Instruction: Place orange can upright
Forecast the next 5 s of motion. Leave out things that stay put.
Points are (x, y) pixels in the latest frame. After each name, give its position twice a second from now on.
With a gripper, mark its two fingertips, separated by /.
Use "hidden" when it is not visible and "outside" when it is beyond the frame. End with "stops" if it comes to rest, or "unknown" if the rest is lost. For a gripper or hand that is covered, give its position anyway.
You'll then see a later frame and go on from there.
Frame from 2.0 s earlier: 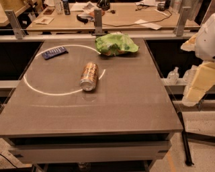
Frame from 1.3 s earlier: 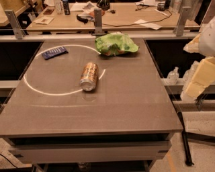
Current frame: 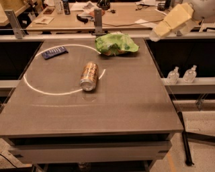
robot gripper: (152, 39)/(180, 33) (149, 34)/(178, 30) (136, 38)/(172, 34) (119, 46)/(162, 41) (101, 54)/(153, 47) (89, 60)/(143, 54) (77, 67)/(130, 60) (76, 65)/(129, 61) (74, 59)/(127, 61) (72, 60)/(122, 64) (69, 64)/(118, 68)

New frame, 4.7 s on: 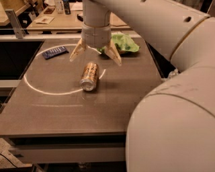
orange can: (89, 76) (89, 76) (89, 76) (89, 76) (89, 76) (92, 77) (94, 72) (97, 63) (97, 55) (95, 52) (94, 51)
robot gripper: (71, 61)/(120, 66) (68, 65)/(116, 69) (66, 69)/(112, 72) (67, 74)/(108, 76) (80, 81)/(101, 82) (82, 82)/(102, 83) (84, 76)/(104, 77) (85, 67)/(107, 69) (86, 60)/(108, 60) (84, 57)/(106, 58) (83, 56)/(104, 56)

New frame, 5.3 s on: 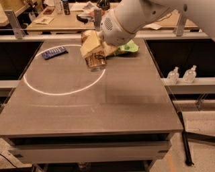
orange can: (94, 51) (90, 49) (88, 50) (89, 54) (88, 54) (89, 60) (90, 66) (94, 75) (96, 80) stops
robot gripper: (83, 55)/(104, 56) (81, 54)/(101, 54) (79, 56)/(97, 54) (82, 62)/(97, 57) (81, 62)/(96, 57) (82, 68)/(95, 59) (84, 74)/(93, 61) (87, 83)/(97, 70) (89, 88)/(98, 74) stops

